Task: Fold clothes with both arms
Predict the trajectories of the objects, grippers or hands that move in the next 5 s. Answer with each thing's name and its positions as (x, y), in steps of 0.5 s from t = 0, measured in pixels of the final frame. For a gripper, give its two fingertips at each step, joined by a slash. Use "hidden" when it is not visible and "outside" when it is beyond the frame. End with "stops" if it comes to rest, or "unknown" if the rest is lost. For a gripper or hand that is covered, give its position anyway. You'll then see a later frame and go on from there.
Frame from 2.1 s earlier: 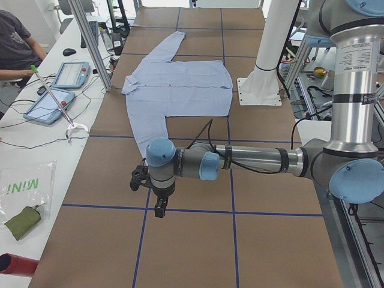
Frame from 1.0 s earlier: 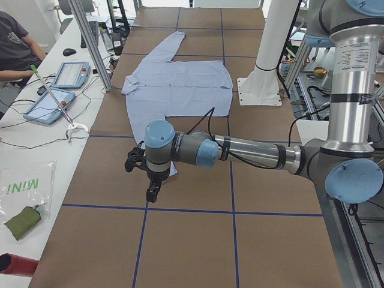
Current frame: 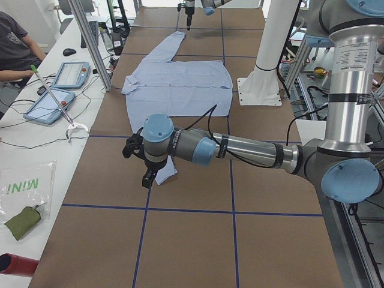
robot's right gripper: (189, 30)/(190, 26) (187, 33)/(188, 29) (185, 35)/(186, 30) (185, 34)/(186, 31) (185, 34)/(185, 31) (185, 35)/(185, 32) (185, 35)/(185, 32) (185, 35)/(185, 32) (185, 34)/(185, 34) (185, 33)/(185, 33) (181, 28)/(181, 28)

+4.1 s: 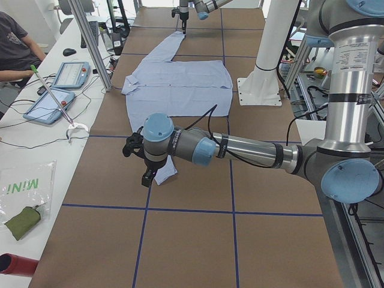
robot's left gripper: (149, 183)/(159, 164) (149, 183)/(159, 164) (149, 182)/(159, 164) (149, 183)/(160, 164) (149, 184)/(160, 165) (150, 185)/(160, 166) (150, 186)/(160, 167) (150, 186)/(160, 167) (150, 189)/(160, 169) (148, 193)/(158, 174) (146, 190)/(154, 171)
robot's right gripper: (185, 34)/(185, 34) (184, 33)/(184, 32) (180, 27)/(180, 27) (170, 27)/(170, 27) (160, 37)/(160, 37) (154, 51)/(154, 51) (153, 60)/(153, 60) (157, 76)/(157, 76) (157, 92)/(157, 91) (160, 96)/(157, 90) (159, 91)/(157, 83)

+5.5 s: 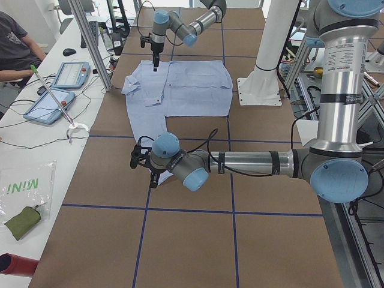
light blue shirt: (170, 98) (170, 98) (170, 98) (170, 98) (170, 98) (170, 98) (170, 97) (170, 96) (171, 95) (173, 92) (175, 89)
robot's left gripper: (152, 183)/(157, 163) (163, 179)/(162, 162) (168, 181)/(165, 165) (168, 179)/(165, 167) (167, 177)/(166, 172) (167, 176)/(167, 175) (165, 167)/(165, 167) (152, 135)/(152, 135) (144, 97)/(144, 97) (143, 71)/(143, 71) (141, 51)/(141, 51)
robot's right gripper: (155, 71)/(154, 64) (157, 49)/(156, 42) (162, 34)/(160, 27) (164, 28)/(162, 21) (164, 28)/(162, 21) (165, 28)/(163, 22) (166, 28)/(164, 22) (172, 27)/(171, 20) (178, 26)/(176, 20) (181, 25)/(179, 19) (181, 25)/(180, 18)

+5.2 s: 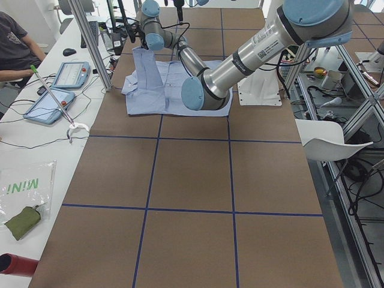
robot's left gripper: (143, 48)/(143, 48) (147, 49)/(147, 49) (158, 55)/(158, 55) (166, 63)/(166, 60) (172, 64)/(169, 53) (171, 71)/(168, 59) (176, 82)/(175, 68) stops
robot's right gripper: (182, 25)/(180, 19) (182, 25)/(180, 19) (182, 26)/(180, 19) (182, 26)/(180, 19) (181, 27)/(180, 20) (185, 37)/(185, 31) (200, 50)/(200, 44) (215, 60)/(215, 54) (218, 63)/(218, 58) (219, 64)/(219, 59) (219, 63)/(219, 62)

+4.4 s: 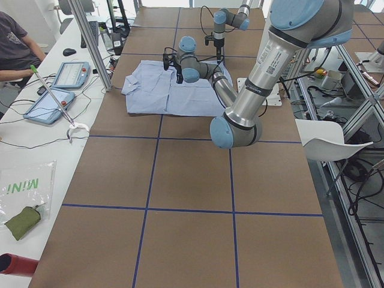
robot's left gripper: (178, 82)/(177, 69) (177, 83)/(176, 69) (177, 83)/(176, 70) (177, 83)/(176, 70) (182, 93)/(181, 79) (203, 110)/(201, 98) (217, 117)/(214, 107) (219, 117)/(217, 109) (221, 118)/(220, 111) stops

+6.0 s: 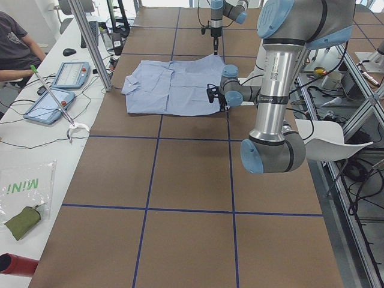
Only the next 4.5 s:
light blue shirt: (178, 86) (179, 86) (179, 85) (179, 84) (179, 83) (182, 82) (188, 81) (192, 80) (189, 82) (187, 83)
robot's left gripper: (221, 111)/(221, 111) (224, 108)/(224, 108) (219, 109)/(219, 109) (217, 109)/(217, 109) (219, 103)/(219, 103) (226, 96)/(226, 96) (231, 92)/(231, 92) (238, 86)/(238, 86) (234, 89)/(234, 89) (217, 94)/(217, 93)
robot's right gripper: (216, 55)/(216, 55) (214, 49)/(214, 49) (212, 48)/(212, 48) (210, 48)/(210, 48) (210, 46)/(210, 46) (212, 41)/(212, 41) (218, 34)/(218, 34) (224, 31)/(224, 31) (216, 32)/(216, 33) (202, 33)/(202, 33)

